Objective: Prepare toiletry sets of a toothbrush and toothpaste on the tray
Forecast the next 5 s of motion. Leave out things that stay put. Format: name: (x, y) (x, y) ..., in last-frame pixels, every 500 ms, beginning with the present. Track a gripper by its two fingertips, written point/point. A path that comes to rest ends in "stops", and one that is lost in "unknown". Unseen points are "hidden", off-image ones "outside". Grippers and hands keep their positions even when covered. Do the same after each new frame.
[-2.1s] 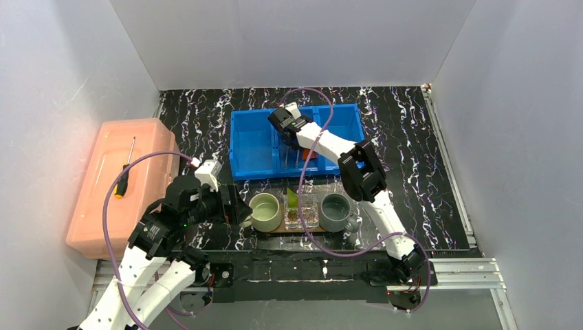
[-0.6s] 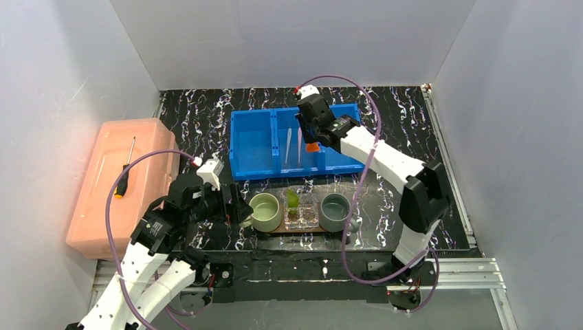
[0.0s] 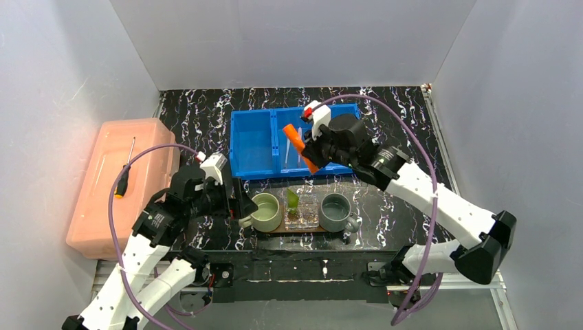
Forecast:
orange toothpaste tube: (301, 149) (295, 175) (287, 194) (278, 207) (277, 208) (277, 208) (274, 208) (266, 207) (257, 206) (257, 203) (261, 201)
robot's left gripper: (235, 204)/(257, 207) (247, 198)/(265, 196) (257, 200)/(271, 192) (261, 206)/(272, 198) (262, 208)/(269, 204) (263, 208)/(266, 207) (258, 208)/(261, 207) (243, 208)/(247, 209) (238, 209)/(242, 210) (239, 207)/(241, 209) (245, 204)/(247, 206)
robot's right gripper: (303, 151)/(304, 150) (297, 181)/(297, 179) (291, 199)/(291, 197) (285, 209)/(285, 207) (281, 211)/(282, 208) (281, 212)/(281, 206) (282, 205)/(288, 184) (289, 169)/(302, 154) (285, 186)/(295, 172) (284, 199)/(285, 185) (287, 203)/(283, 191)

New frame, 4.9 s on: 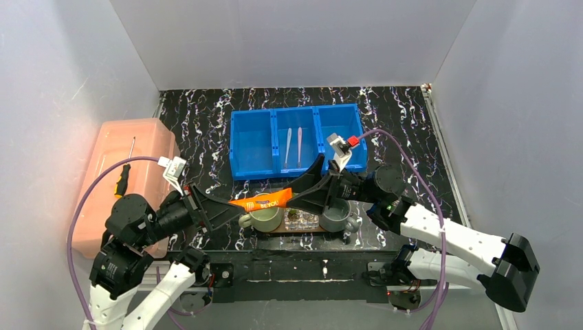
orange toothpaste tube: (261, 201) (263, 200) (266, 199) (272, 191) (277, 183) (291, 170) (301, 174) (310, 178) (311, 186) (310, 194) (308, 197)
robot's left gripper: (242, 206)/(244, 208) (246, 203)/(248, 205) (248, 203)/(250, 205) (250, 202)/(253, 206) (246, 200)/(256, 208) (234, 201)/(250, 209) (228, 204)/(248, 211) stops
robot's right gripper: (287, 201)/(284, 187) (287, 203)/(283, 193) (286, 199)/(286, 198) (288, 199)/(288, 199) (289, 202)/(289, 202) (293, 184)/(293, 184) (307, 167)/(307, 167) (317, 163)/(317, 163) (319, 177)/(319, 177) (317, 185)/(317, 185) (314, 191)/(314, 191)

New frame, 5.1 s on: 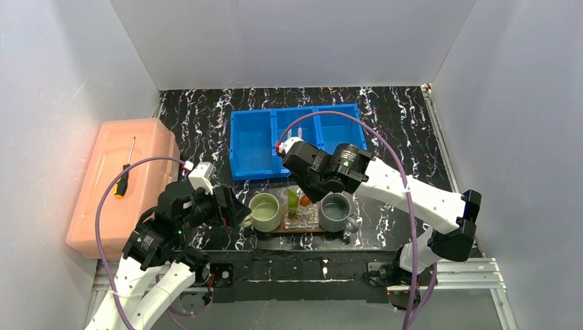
robot's right gripper: (312, 193)/(312, 193) (311, 195)/(311, 195) (310, 195)/(310, 195) (310, 196)/(310, 196) (310, 198)/(311, 197) (309, 198)/(310, 196) (307, 198)/(312, 194) (304, 192)/(311, 185) (310, 182)/(321, 173) (324, 188)/(337, 179) (332, 201)/(345, 193)

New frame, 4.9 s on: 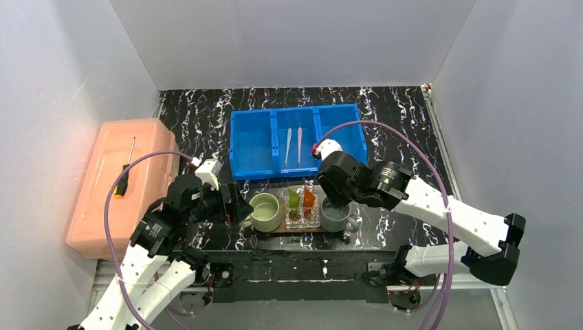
pink toothbrush: (300, 147) (300, 147) hidden hidden hidden hidden (300, 147) (300, 147) (300, 147) (300, 142) (299, 125)
robot's right gripper: (330, 196)/(342, 188) (332, 206)/(346, 197) (321, 190)/(338, 183) (301, 166)/(317, 159) (294, 153)/(307, 149) (294, 150)/(306, 147) (295, 152)/(308, 150) (299, 151)/(302, 150) (300, 151)/(300, 151) (300, 141)/(300, 141) (302, 121)/(302, 121)

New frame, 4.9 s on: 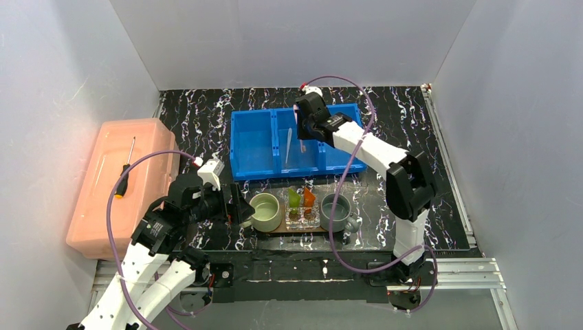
pink toothbrush: (299, 129) (301, 114) (300, 135) (295, 167) (294, 194) (289, 213) (282, 229) (279, 237) (279, 237) (278, 237) (276, 226)
robot's left gripper: (232, 206)/(254, 210) (232, 206)/(254, 210) (237, 202)/(257, 207) (245, 202)/(261, 206) (249, 206)/(260, 212) (255, 210)/(260, 220) (254, 218)/(259, 229) (253, 224)/(256, 230) (255, 226)/(256, 227) (254, 225)/(255, 226) (251, 215)/(252, 216)
robot's right gripper: (301, 132)/(301, 132) (303, 119)/(303, 119) (303, 141)/(303, 141) (302, 177)/(302, 177) (303, 202)/(303, 202) (288, 231)/(288, 231) (281, 236)/(281, 236) (279, 237)/(279, 237) (279, 237)/(279, 237) (281, 224)/(281, 214) (297, 203)/(302, 188)

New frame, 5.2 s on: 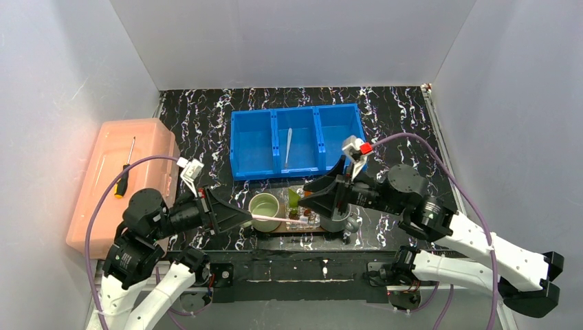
pink toothbrush: (276, 219) (270, 199) (269, 194) (269, 191) (267, 191) (276, 190) (289, 191) (313, 207) (323, 205) stops
robot's left gripper: (250, 214)/(251, 215) (241, 200)/(241, 201) (240, 195)/(240, 196) (242, 194)/(242, 195) (241, 195)/(241, 196) (241, 197)/(247, 202) (231, 202)/(243, 208) (222, 206)/(239, 211) (222, 205)/(241, 210) (223, 206)/(244, 211) (224, 207)/(245, 212)
robot's right gripper: (298, 201)/(304, 187) (300, 194)/(305, 184) (298, 187)/(298, 180) (296, 183)/(296, 180) (295, 180)/(295, 180) (297, 182)/(297, 181) (304, 180)/(305, 178) (312, 183)/(314, 181) (328, 195)/(330, 193) (329, 192)/(331, 190) (324, 193)/(326, 191)

